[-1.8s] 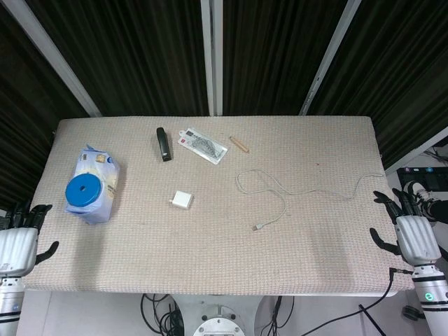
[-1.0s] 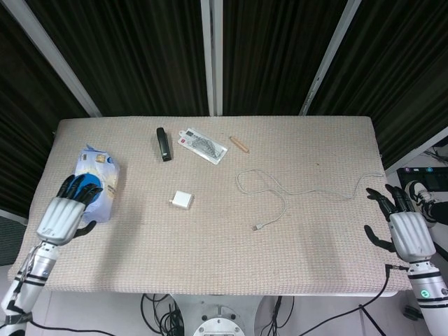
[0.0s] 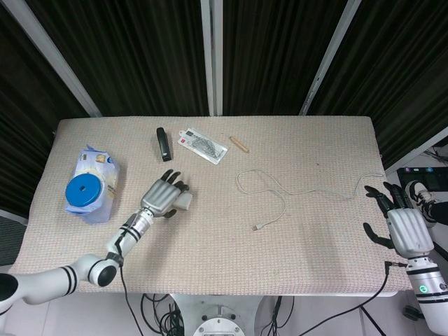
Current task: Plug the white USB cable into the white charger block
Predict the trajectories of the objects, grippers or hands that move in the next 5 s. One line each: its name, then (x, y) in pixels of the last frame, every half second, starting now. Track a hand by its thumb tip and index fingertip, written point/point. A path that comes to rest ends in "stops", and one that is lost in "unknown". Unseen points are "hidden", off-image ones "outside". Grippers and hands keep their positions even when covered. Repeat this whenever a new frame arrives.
white charger block: (182, 200) (182, 200) (182, 200) (178, 200) (160, 201) (151, 203) (150, 203) (149, 204) (150, 204) (150, 203) (158, 198)
left robot hand: (176, 210)/(188, 188) (178, 209)/(189, 188) (178, 208)/(188, 189) (174, 208)/(181, 190) (158, 210)/(162, 192) (149, 212)/(152, 194) (148, 213)/(151, 194) (147, 213)/(150, 195) (147, 213)/(151, 195) (148, 212)/(152, 194) (156, 207)/(159, 188)
right robot hand: (364, 223)/(366, 195) (366, 223)/(368, 195) (366, 223)/(368, 196) (346, 223)/(341, 199) (298, 224)/(290, 210) (267, 224)/(261, 217) (259, 225)/(254, 219) (258, 228)/(252, 221) (258, 229)/(253, 223) (258, 228)/(254, 223) (256, 220)/(252, 215)

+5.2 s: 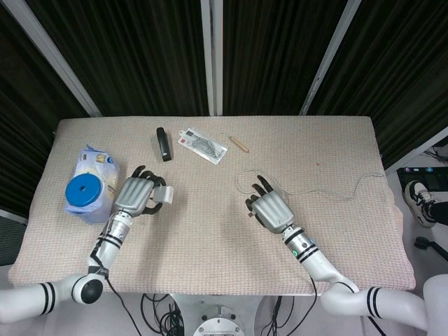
white charger block: (163, 194) (181, 185) (188, 179) (189, 175) (189, 173) stops
white USB cable: (290, 191) (288, 188) (286, 186) (284, 185) (283, 184) stops
left robot hand: (161, 203)/(165, 185) (181, 195)/(182, 176) (188, 189)/(189, 170) (189, 186)/(189, 166) (189, 183)/(189, 163) (191, 183)/(191, 162) (192, 182)/(192, 161) stops
right robot hand: (255, 215)/(250, 209) (237, 192)/(233, 186) (221, 182)/(218, 176) (216, 178)/(213, 172) (213, 176)/(210, 169) (209, 175)/(206, 169) (208, 174)/(206, 168) (206, 174)/(204, 167) (207, 174)/(205, 167) (206, 174)/(204, 167) (204, 180)/(201, 167)

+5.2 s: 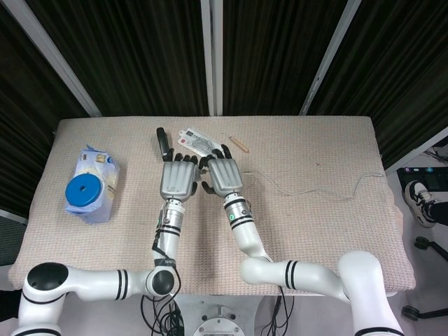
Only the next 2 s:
white charger block: (192, 172) (181, 180) (179, 188) stops
white USB cable: (280, 184) (278, 187) (276, 193) stops
left robot hand: (195, 182)/(195, 160) (185, 189)/(185, 169) (176, 193)/(178, 168) (135, 188)/(132, 157) (66, 217)/(58, 186)
right robot hand: (203, 182)/(200, 167) (234, 182)/(230, 142) (279, 185)/(277, 138) (323, 191)/(327, 145) (365, 216)/(375, 175)

